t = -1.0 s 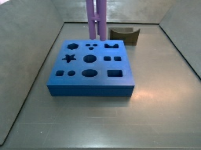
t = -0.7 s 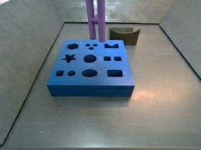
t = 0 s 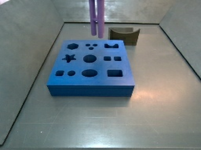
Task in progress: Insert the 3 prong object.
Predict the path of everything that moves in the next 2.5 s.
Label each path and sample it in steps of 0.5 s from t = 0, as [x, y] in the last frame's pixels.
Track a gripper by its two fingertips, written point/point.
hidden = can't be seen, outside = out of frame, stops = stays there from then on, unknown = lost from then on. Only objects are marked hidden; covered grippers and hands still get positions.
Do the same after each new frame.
purple three-prong peg: [97, 8] [101, 19] [96, 18] [93, 21] [88, 26] [84, 30]
blue board with shaped holes: [91, 67] [91, 67] [91, 67] [91, 67] [89, 66] [87, 66]
gripper: outside [104, 4]/[93, 2] [97, 6]/[89, 4] [94, 10]/[86, 8] [86, 15]/[79, 12] [85, 25]/[78, 22]

